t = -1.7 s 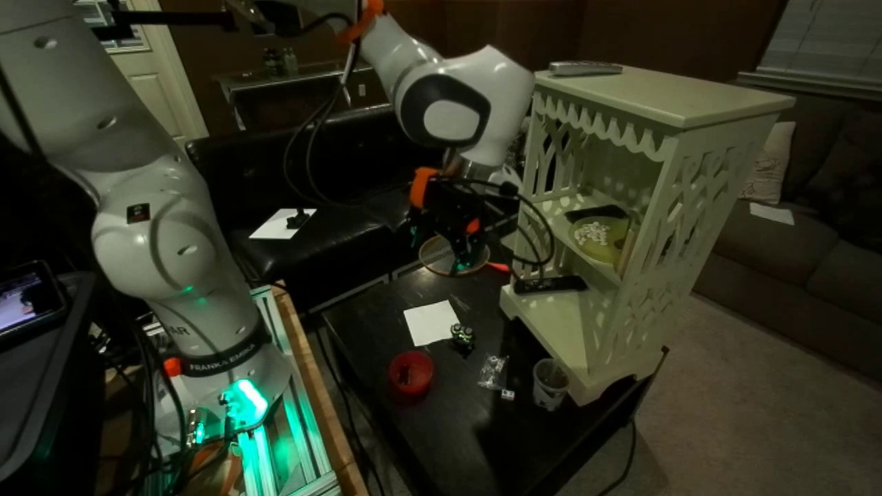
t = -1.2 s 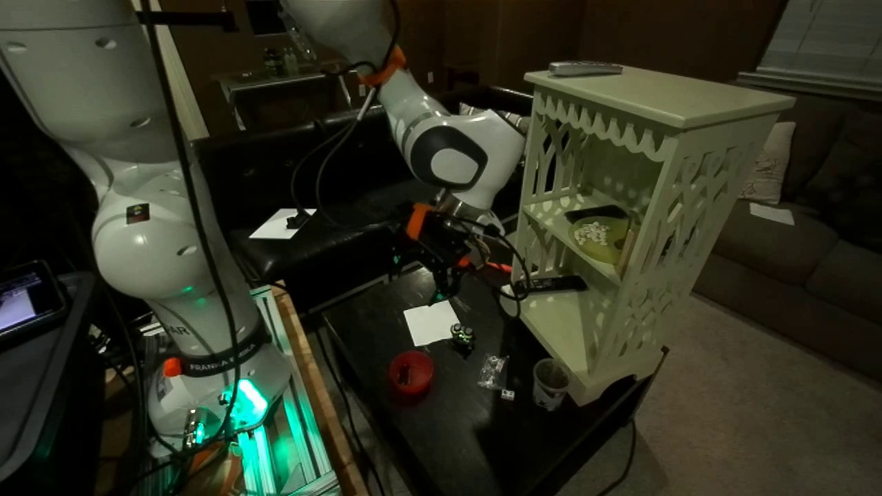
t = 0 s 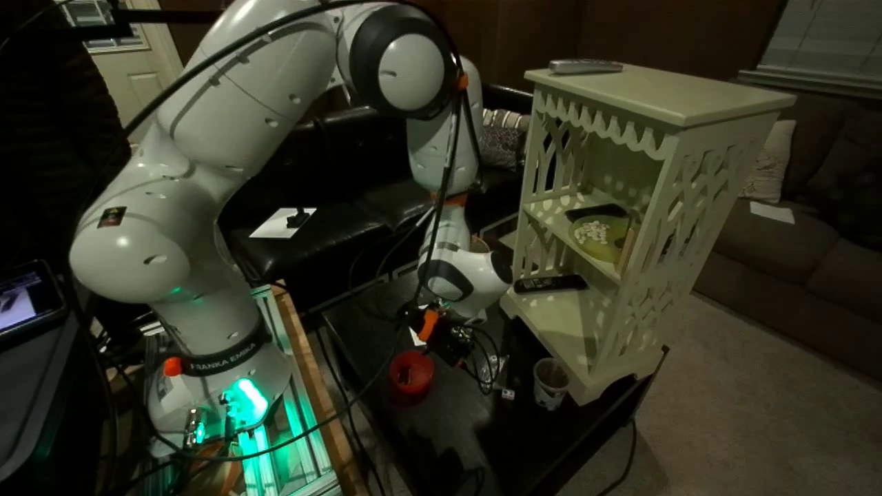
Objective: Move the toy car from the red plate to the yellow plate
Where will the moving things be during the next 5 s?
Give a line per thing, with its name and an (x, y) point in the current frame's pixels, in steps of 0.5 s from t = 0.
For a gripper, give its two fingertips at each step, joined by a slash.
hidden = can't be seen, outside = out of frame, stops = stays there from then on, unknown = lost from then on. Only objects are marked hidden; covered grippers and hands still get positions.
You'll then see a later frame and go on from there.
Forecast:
small dark toy car: (404, 375) (404, 375) (404, 375) (404, 375) (405, 377) (406, 378) (413, 380) (427, 378) hidden (425, 375) (423, 377)
red bowl: (411, 373) (411, 373) (411, 373) (411, 374) (411, 375) (412, 377) (419, 378) (433, 376) stops
gripper: (425, 354)/(400, 331) (432, 351)/(402, 337) (421, 348)/(390, 342) (415, 353)/(384, 347) (425, 359)/(406, 354) (428, 373)/(407, 365) (440, 370)/(419, 362) (451, 377)/(432, 369) (438, 383)/(421, 377) (441, 376)/(419, 369) (444, 372)/(426, 365)

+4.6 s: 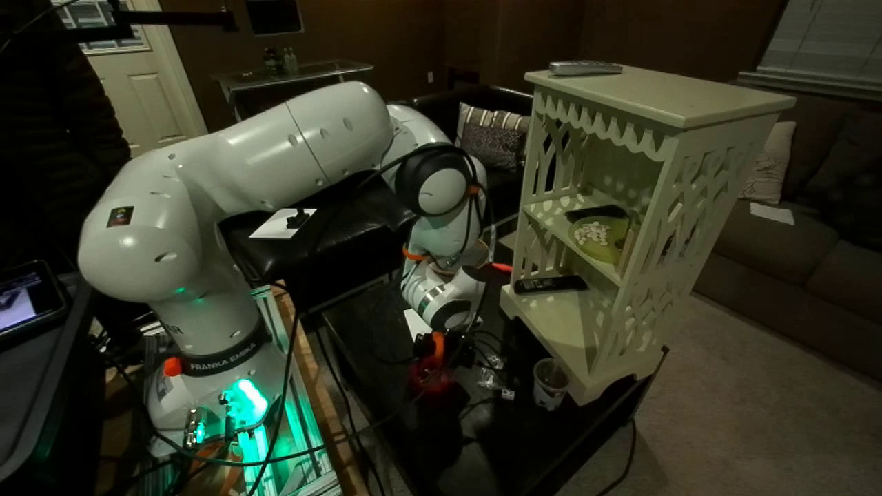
small dark toy car: (425, 375) (423, 378) (426, 378) (422, 371) (419, 370) (422, 357) (435, 336) (458, 321) (469, 316) hidden hidden
gripper: (441, 374)/(421, 367) (445, 373)/(426, 366) (444, 373)/(424, 365) (436, 369)/(428, 365) (433, 369)/(426, 366) (417, 361)/(410, 358) (431, 328)/(424, 326) (445, 315)/(439, 312) (448, 304)/(442, 300) (472, 259)/(467, 253) (498, 204)/(493, 197)

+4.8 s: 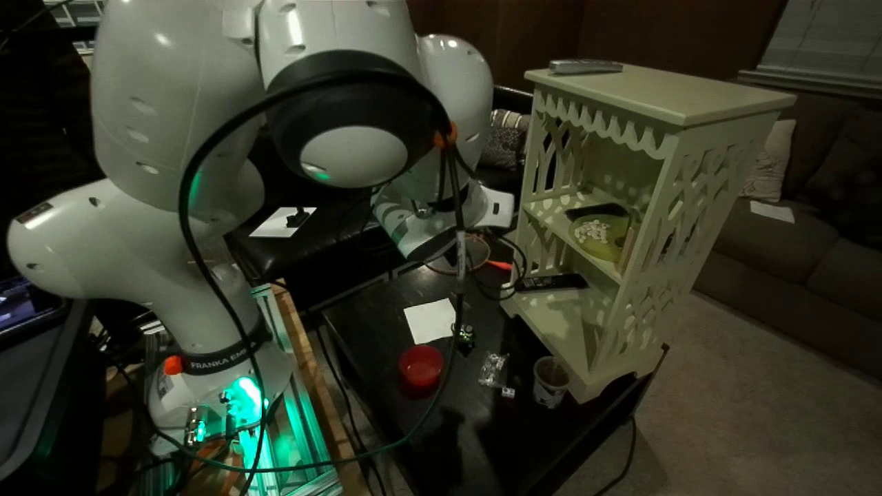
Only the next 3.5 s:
small dark toy car: hidden hidden hidden (590, 189) (609, 205) (617, 225) (617, 235) (615, 241)
gripper: (488, 224)/(483, 217) (504, 203)/(498, 196) (549, 191)/(544, 183) (587, 192)/(584, 184) (602, 209)/(599, 201) (614, 228)/(612, 220) (613, 240)/(610, 230) (613, 219)/(599, 191)

